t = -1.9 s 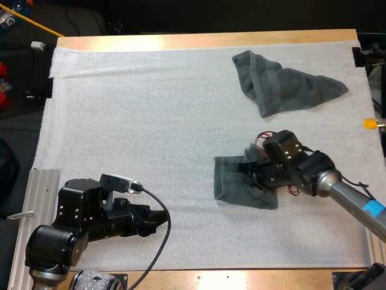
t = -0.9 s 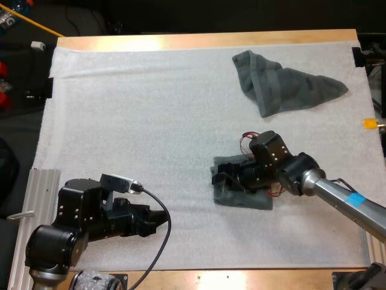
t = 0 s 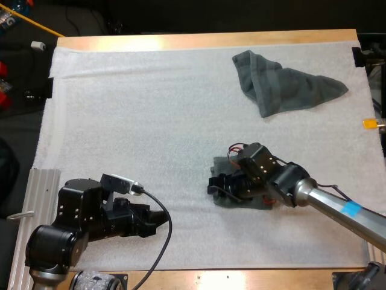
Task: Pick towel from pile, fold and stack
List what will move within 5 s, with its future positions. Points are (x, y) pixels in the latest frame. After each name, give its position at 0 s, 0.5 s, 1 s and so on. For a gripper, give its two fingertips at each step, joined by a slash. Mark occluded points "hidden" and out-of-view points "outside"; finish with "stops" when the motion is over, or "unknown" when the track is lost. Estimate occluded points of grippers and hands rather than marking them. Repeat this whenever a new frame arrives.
folded dark gray towel: (242, 181) (242, 181) (242, 181) (242, 181) (242, 181) (242, 181) (244, 181) (246, 181) (238, 190) (168, 177) (114, 172)
robot's left gripper: (151, 210)/(168, 212) (151, 209)/(168, 211) (151, 207)/(168, 209) (158, 186)/(176, 185) (178, 177)/(195, 168) (209, 182)/(226, 174) (220, 184)/(237, 173) (236, 192)/(255, 184) (227, 197)/(228, 197) (156, 177)/(157, 177) (101, 174)/(103, 174)
robot's right gripper: (211, 189)/(229, 185) (240, 187)/(260, 179) (274, 209)/(295, 199) (284, 211)/(305, 200) (285, 209)/(307, 198) stops

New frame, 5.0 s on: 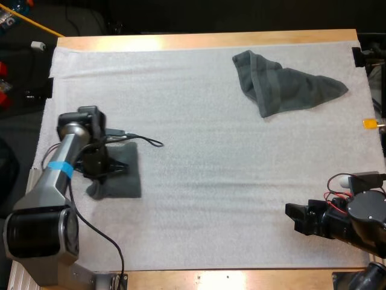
folded dark gray towel: (114, 172) (106, 173) stops
robot's left gripper: (101, 174)/(103, 174) (83, 176)/(97, 175) (71, 160)/(97, 157) (93, 147)/(119, 142) (106, 149)/(132, 147) (99, 154)/(127, 153) (73, 161)/(105, 159) (56, 209)/(90, 206) (58, 253)/(91, 251) (75, 256)/(106, 259) (68, 222)/(100, 223)
robot's right gripper: (286, 209)/(308, 198) (286, 209)/(308, 198) (286, 209)/(308, 198) (288, 206)/(311, 195) (284, 169)/(308, 158) (341, 148)/(369, 144) (359, 170)/outside (364, 198)/outside (369, 228)/outside (367, 240)/outside (373, 217)/outside

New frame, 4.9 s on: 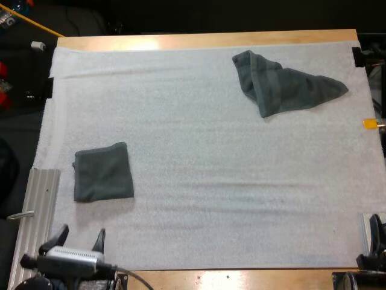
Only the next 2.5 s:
robot's left gripper: (67, 232)/(100, 233) (74, 202)/(107, 205) (80, 203)/(111, 206) stops
robot's right gripper: (373, 220)/outside (367, 207)/outside (354, 205)/(385, 200) (354, 205)/(385, 200) (344, 208)/(374, 200) (342, 209)/(371, 200)

